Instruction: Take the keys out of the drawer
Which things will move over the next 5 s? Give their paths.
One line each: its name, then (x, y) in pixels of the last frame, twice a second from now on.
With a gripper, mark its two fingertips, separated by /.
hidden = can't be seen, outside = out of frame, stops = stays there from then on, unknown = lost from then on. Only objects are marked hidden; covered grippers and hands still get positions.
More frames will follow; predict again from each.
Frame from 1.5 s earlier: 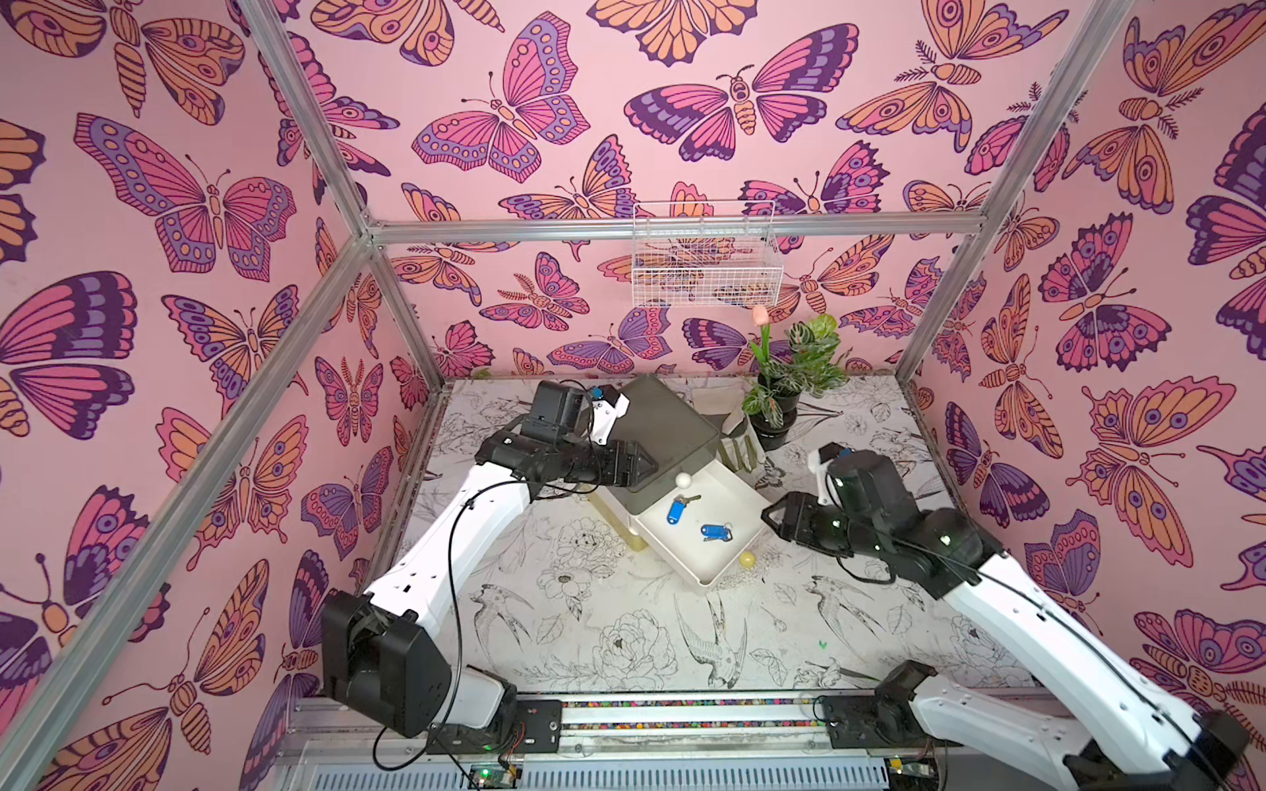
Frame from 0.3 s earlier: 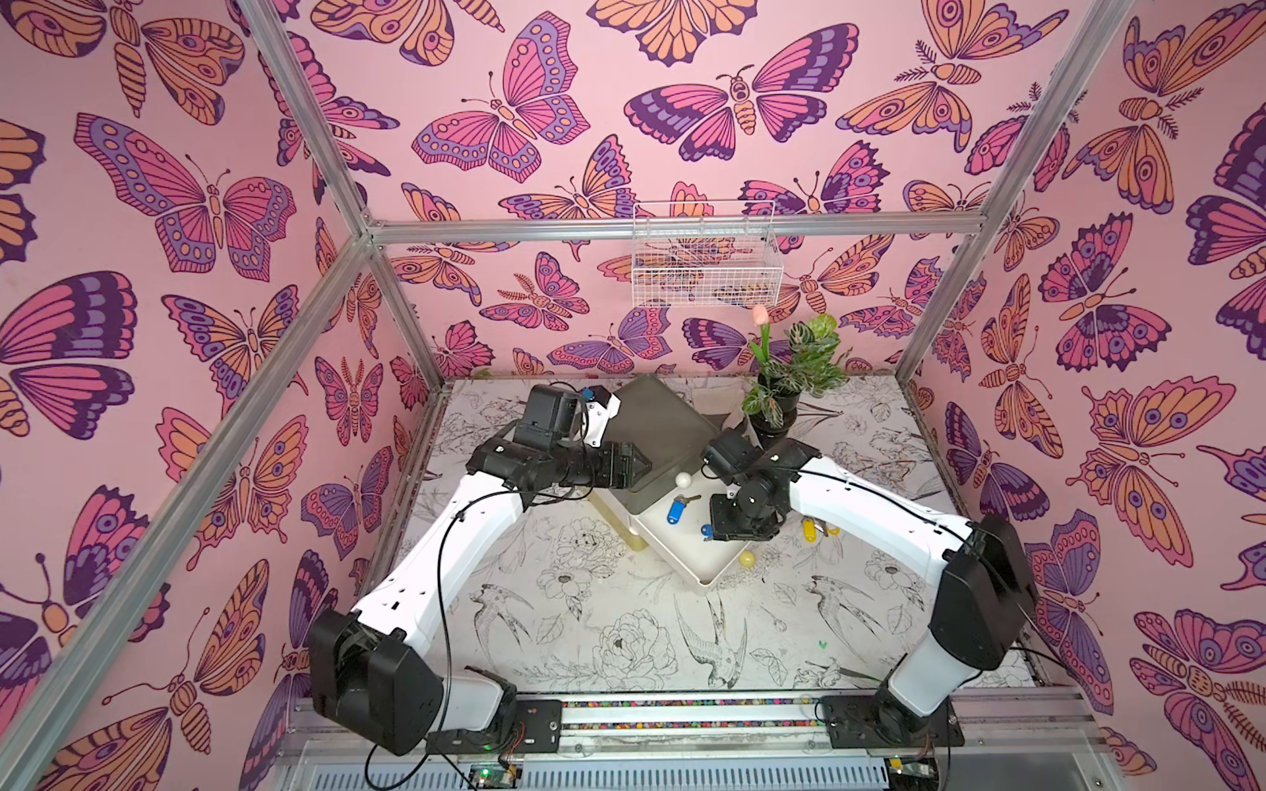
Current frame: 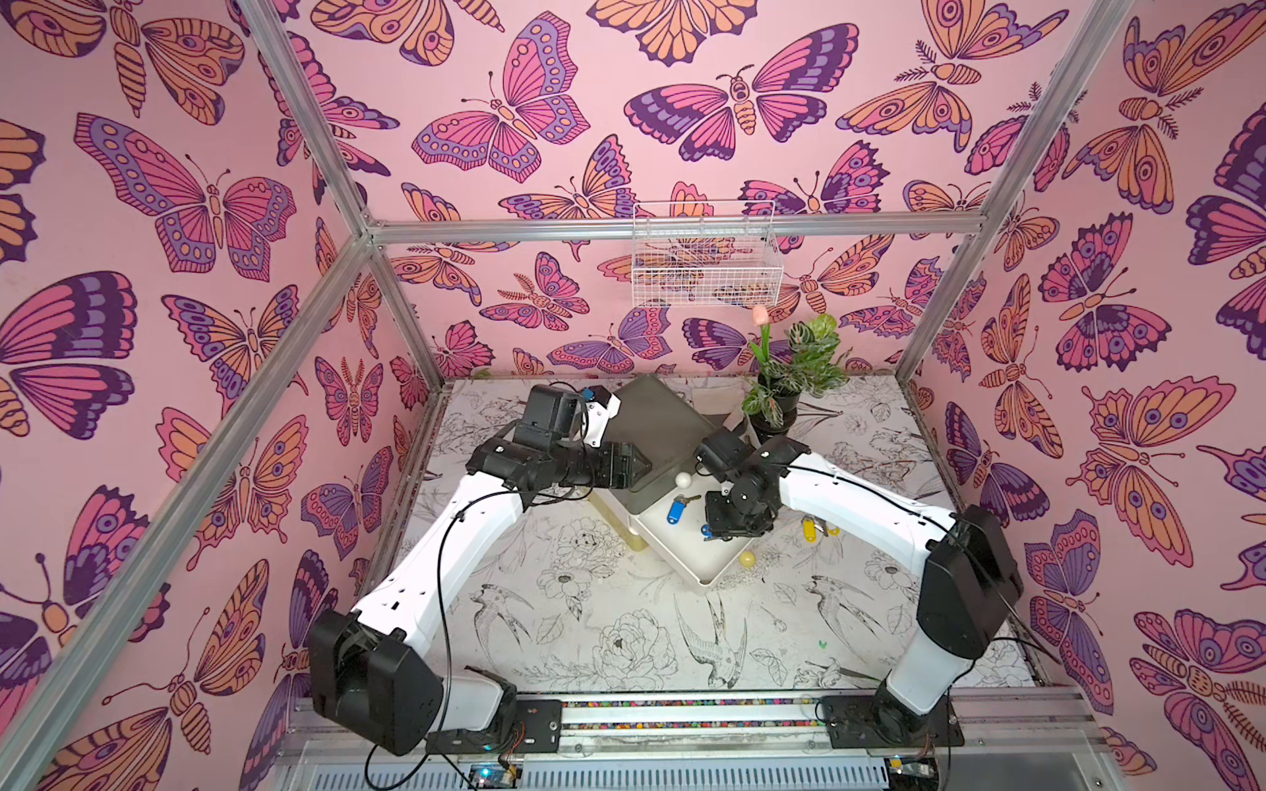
key with blue tag: (716, 532) (716, 532) (716, 532) (716, 532) (715, 532) (720, 530) hidden hidden (767, 486) hidden hidden
robot's left gripper: (618, 466)/(650, 467) (616, 464)/(648, 466) (614, 463)/(647, 465) (614, 463)/(646, 465) (614, 463)/(646, 464) (613, 463)/(646, 465) (613, 464)/(645, 465) (611, 464)/(644, 464) (613, 449)/(644, 451) (641, 464)/(671, 470) (657, 474)/(687, 481)
robot's right gripper: (713, 532)/(734, 532) (712, 531)/(729, 531) (715, 531)/(730, 531) (718, 531)/(730, 531) (722, 525)/(725, 525) (723, 520)/(724, 521) (723, 509)/(725, 509) (737, 481)/(738, 481) (793, 482)/(794, 482) (832, 528)/(833, 528) (821, 559)/(823, 560)

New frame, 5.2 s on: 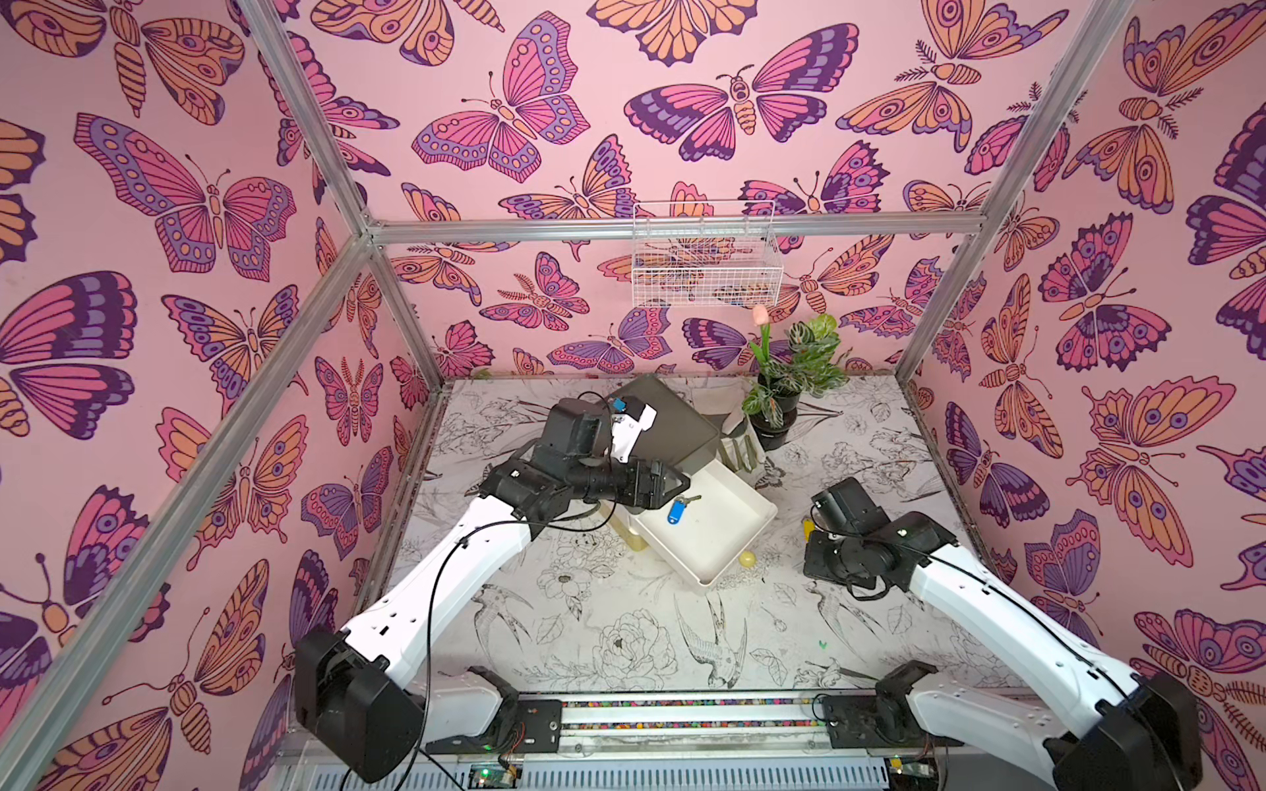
robot's left gripper: (658, 477)/(689, 483) (658, 477)/(689, 484) (656, 478)/(687, 486) (654, 476)/(686, 486) (654, 476)/(686, 486) (653, 476)/(685, 486) (650, 479)/(681, 488) (648, 479)/(680, 489) (641, 475)/(673, 483) (634, 455)/(660, 458) (635, 449)/(651, 449)
robot's right gripper: (816, 565)/(817, 566) (802, 565)/(803, 565) (789, 551)/(790, 551) (789, 544)/(790, 544) (788, 539)/(798, 542) (789, 525)/(803, 529) (786, 546)/(803, 553) (780, 536)/(805, 547) (791, 496)/(813, 506) (717, 490)/(721, 492) (690, 485)/(690, 486)

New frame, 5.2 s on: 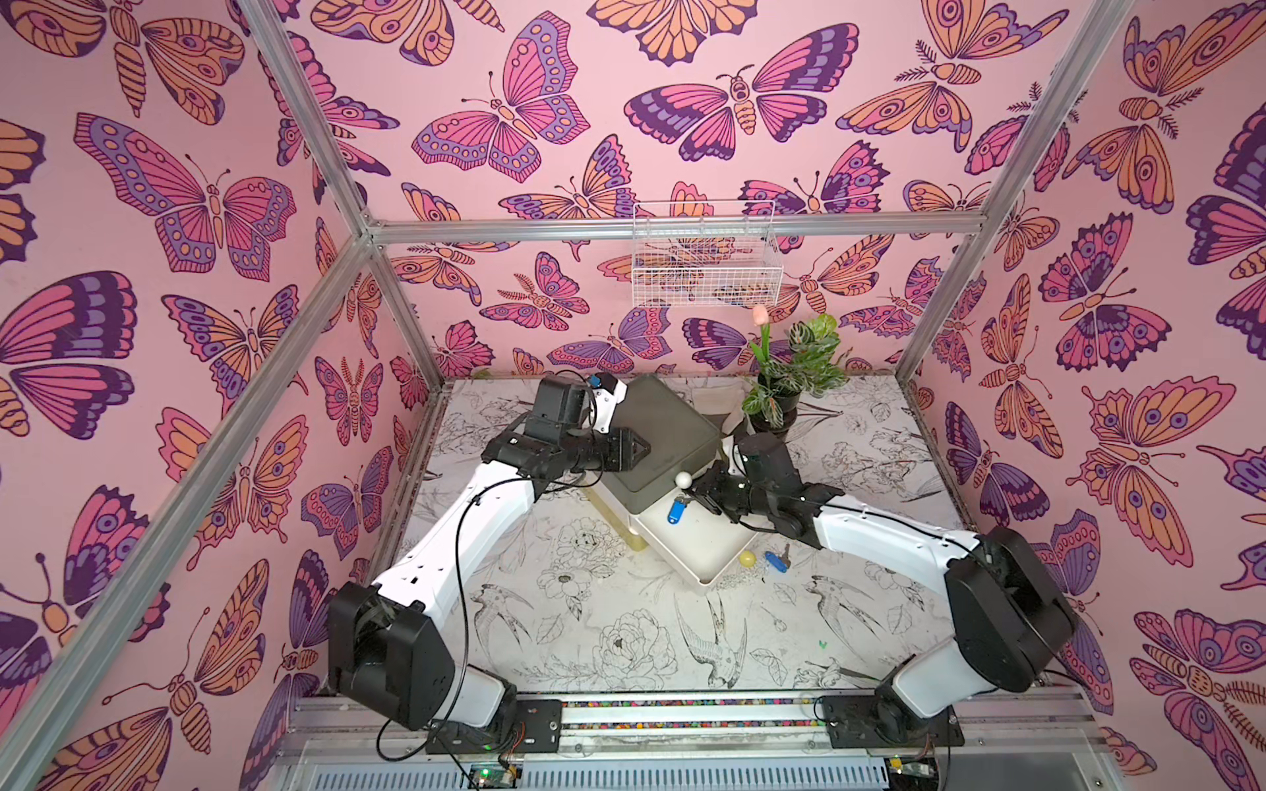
key with blue tag: (678, 508) (678, 508) (678, 508) (680, 510) (692, 520) (706, 532) stops
robot's right gripper: (683, 487)/(684, 487) (683, 494)/(684, 495) (679, 495)/(680, 495) (684, 499)/(685, 500) (695, 510)/(696, 510) (708, 520)/(708, 521) (712, 515)/(724, 520) (711, 527)/(724, 531) (709, 528)/(719, 530) stops

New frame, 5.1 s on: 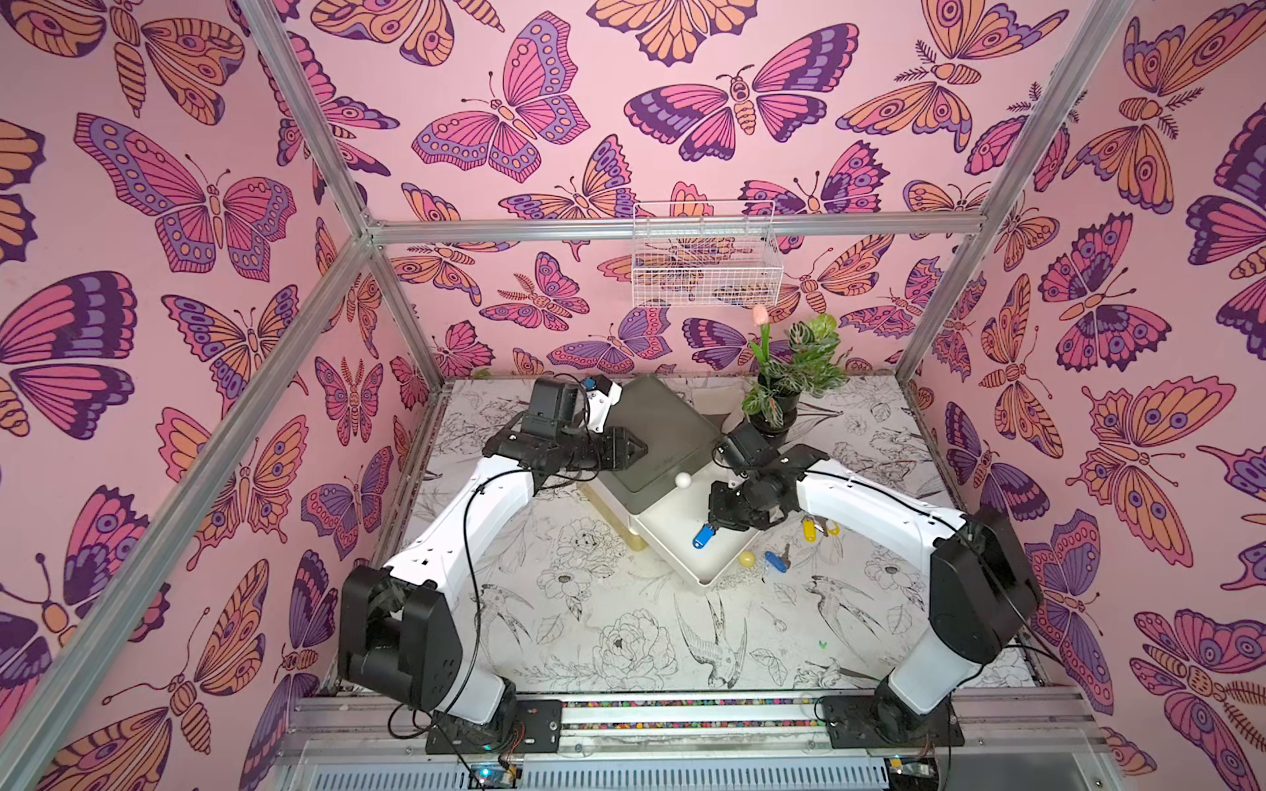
key with blue tag: (706, 534) (706, 534) (704, 532) (702, 532) (706, 531) (706, 532) (705, 532) (715, 522) (728, 510) (744, 513) (764, 541)
robot's right gripper: (714, 522)/(714, 523) (707, 519)/(715, 521) (705, 521)/(712, 523) (709, 521)/(710, 522) (721, 509)/(722, 509) (706, 519)/(719, 521) (702, 522)/(713, 523) (709, 522)/(710, 522) (722, 505)/(723, 505) (768, 496)/(768, 497) (817, 553)/(818, 553)

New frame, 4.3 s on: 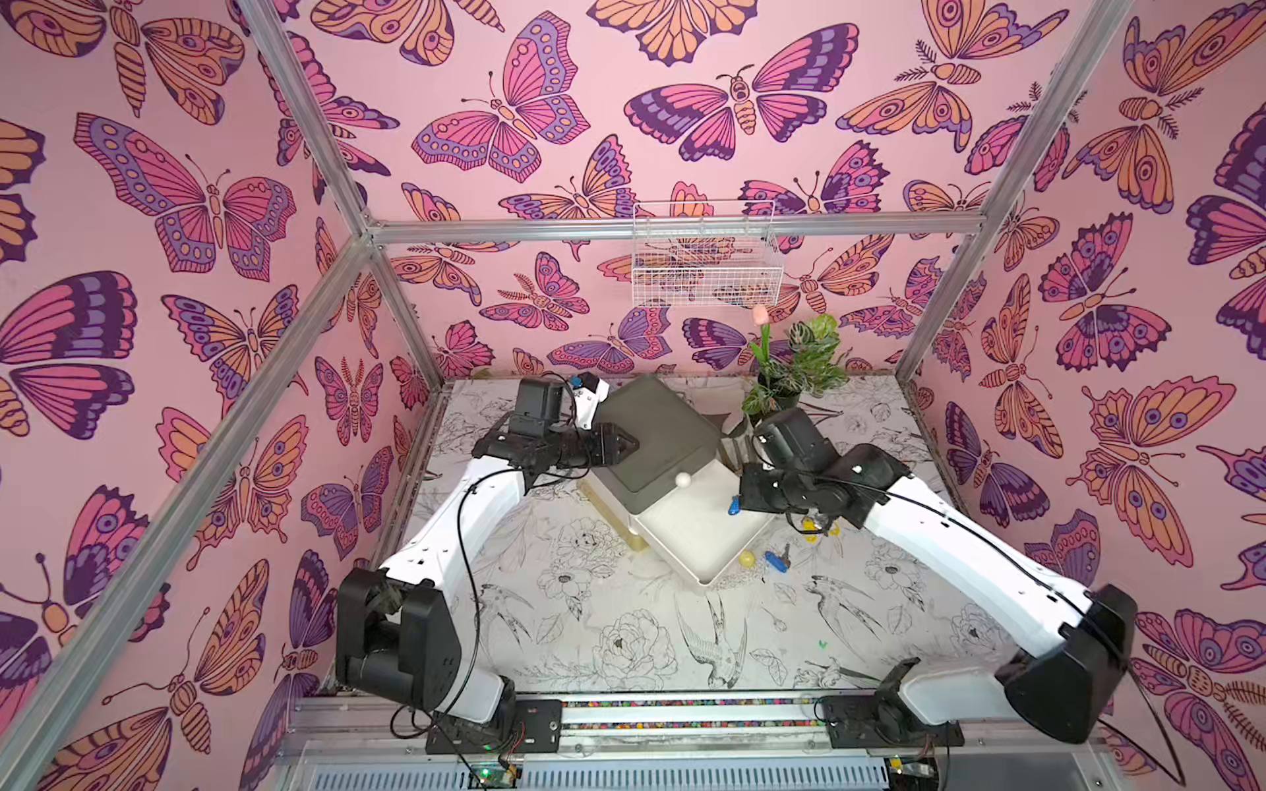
key with blue tag: (736, 502) (756, 530) (775, 557) (791, 578) stops
robot's right gripper: (743, 492)/(744, 493) (806, 531)/(807, 531) (811, 571)/(812, 571) (796, 573)/(797, 573) (799, 569)/(799, 569) (797, 564)/(798, 564) (792, 558)/(798, 561) (788, 545)/(807, 553) (788, 543)/(812, 555) (761, 564)/(782, 577) (745, 551)/(764, 564)

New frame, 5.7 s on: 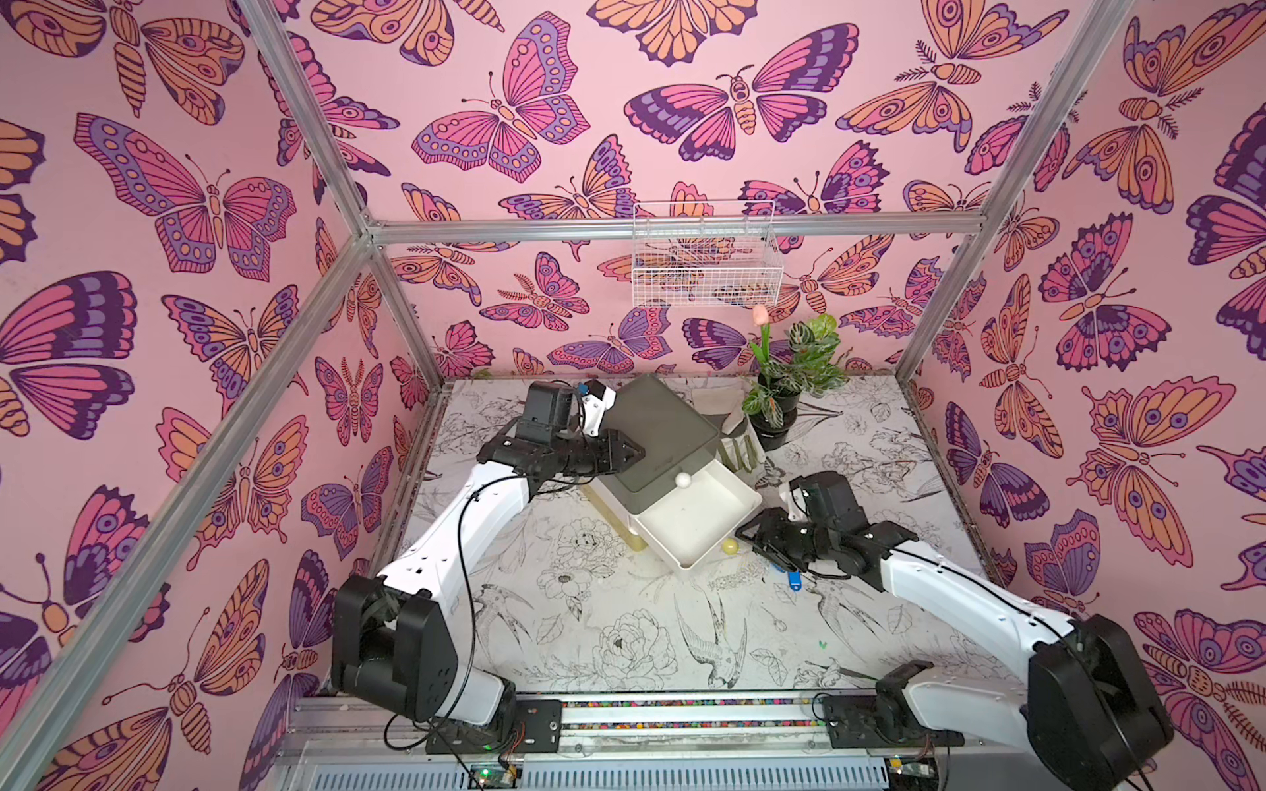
white drawer with yellow knob: (690, 506) (685, 501) (677, 493) (666, 483) (658, 476) (652, 470) stops
robot's right gripper: (736, 533)/(753, 547) (732, 524)/(747, 539) (725, 515)/(738, 529) (714, 502)/(727, 517) (706, 497)/(719, 511) (700, 492)/(712, 506) (695, 492)/(707, 506) (696, 495)/(708, 510) (709, 497)/(724, 510) (712, 529)/(727, 541) (687, 541)/(702, 552)

